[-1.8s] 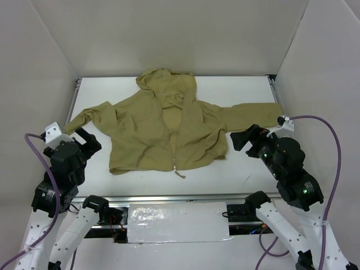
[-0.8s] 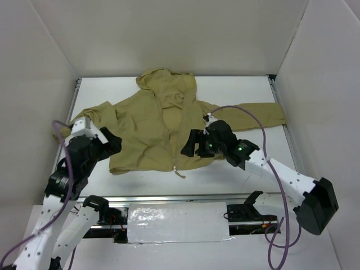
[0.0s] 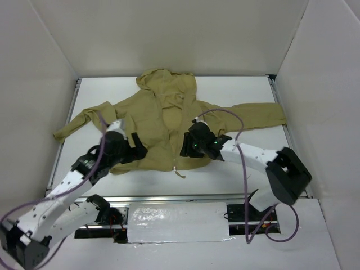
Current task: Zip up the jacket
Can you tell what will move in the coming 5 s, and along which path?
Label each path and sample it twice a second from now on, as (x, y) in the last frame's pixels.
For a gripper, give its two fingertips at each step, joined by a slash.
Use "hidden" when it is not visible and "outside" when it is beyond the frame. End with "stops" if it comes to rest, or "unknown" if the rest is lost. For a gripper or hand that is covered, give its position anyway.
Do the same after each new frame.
robot's left gripper: (129, 154)/(146, 150) (157, 160)/(173, 154) (158, 164)/(173, 157) (158, 167)/(170, 162) (158, 168)/(170, 163) (159, 167)/(171, 161) (159, 168)/(170, 163) (167, 165)/(167, 165) (167, 162)/(167, 162) (168, 159)/(168, 159) (167, 157)/(167, 157)
robot's right gripper: (181, 153)/(189, 154) (214, 132)/(222, 135) (216, 138)/(224, 140) (215, 140)/(224, 142) (215, 139)/(225, 142) (215, 140)/(225, 143) (216, 142)/(225, 144) (209, 146)/(218, 147) (185, 153)/(192, 153) (174, 158)/(179, 160) (171, 159)/(175, 163)

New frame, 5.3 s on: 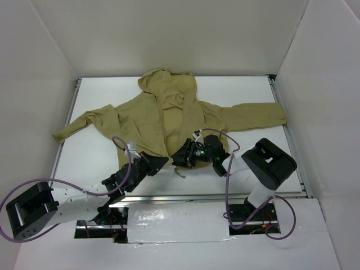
robot's left gripper: (167, 157)/(167, 157) (166, 160)/(166, 160) (167, 162)/(167, 162) (167, 163)/(167, 163) (165, 167)/(171, 164) (166, 167)/(173, 166) (166, 164)/(172, 164) (169, 164)/(172, 164) (171, 164)/(173, 164) (170, 162)/(172, 163) (169, 165)/(174, 166)
robot's right gripper: (169, 158)/(172, 163) (167, 156)/(170, 161) (168, 158)/(170, 161) (169, 158)/(170, 159) (171, 158)/(171, 158) (170, 158)/(170, 158) (169, 159)/(169, 159) (168, 158)/(168, 158) (167, 158)/(167, 158) (169, 157)/(169, 157) (174, 155)/(174, 155)

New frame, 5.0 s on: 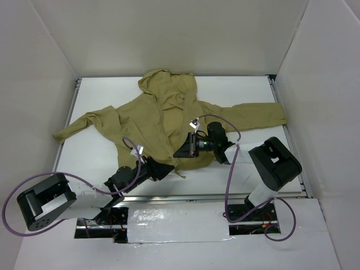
robot's left gripper: (169, 165)/(174, 166) (168, 175)/(175, 176) (169, 161)/(174, 163) (168, 162)/(174, 164) (167, 160)/(172, 163) (168, 159)/(170, 161) (168, 159)/(169, 160) (168, 160)/(168, 160) (168, 162)/(168, 162) (167, 161)/(170, 164) (168, 163)/(174, 167)
robot's right gripper: (174, 155)/(174, 155) (174, 156)/(174, 156) (173, 156)/(173, 156) (171, 155)/(171, 155) (168, 158)/(168, 158) (166, 157)/(166, 157) (164, 154)/(164, 154) (164, 155)/(165, 157) (167, 159)/(167, 159) (170, 160)/(170, 160) (170, 159)/(170, 159)

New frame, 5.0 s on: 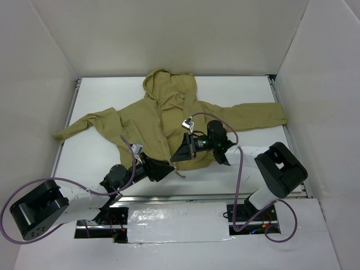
robot's left gripper: (169, 163)/(174, 167) (170, 163)/(174, 166) (170, 162)/(172, 164) (170, 164)/(170, 164) (169, 162)/(169, 162) (170, 163)/(170, 163) (170, 164)/(170, 164) (171, 168)/(171, 168) (172, 169)/(172, 169) (170, 168)/(170, 168) (155, 162)/(155, 162)
robot's right gripper: (170, 160)/(170, 160) (170, 159)/(170, 159) (170, 159)/(170, 159) (170, 159)/(170, 159) (170, 158)/(171, 159) (170, 160)/(170, 160) (170, 160)/(170, 160) (172, 164)/(172, 164) (172, 165)/(173, 165) (173, 158)/(176, 158) (175, 164)/(185, 160)

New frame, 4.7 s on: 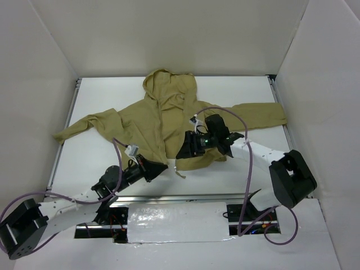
robot's left gripper: (167, 165)/(167, 165) (146, 161)/(146, 161) (136, 164)/(136, 164) (138, 165)/(138, 165) (138, 165)/(138, 165) (146, 167)/(146, 167) (164, 159)/(164, 159) (167, 157)/(167, 157) stops
robot's right gripper: (176, 157)/(183, 157) (178, 167)/(188, 162) (177, 166)/(185, 160) (177, 169)/(185, 163) (176, 167)/(178, 166) (180, 166)/(180, 166) (179, 162)/(179, 162) (176, 161)/(176, 161) stops

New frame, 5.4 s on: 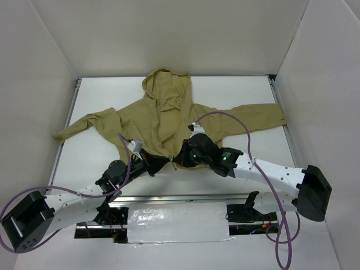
robot's left gripper: (169, 158)/(169, 158) (170, 159)/(170, 159) (171, 159)/(171, 159) (173, 162)/(173, 162) (175, 165)/(175, 165) (175, 167)/(175, 167) (175, 163)/(175, 163) (178, 170)/(178, 170) (180, 172)/(180, 172) stops
robot's right gripper: (175, 160)/(175, 160) (175, 158)/(175, 158) (175, 160)/(175, 160) (177, 162)/(177, 162) (179, 160)/(179, 160) (179, 163)/(179, 163) (178, 167)/(178, 167) (183, 162)/(183, 162) stops

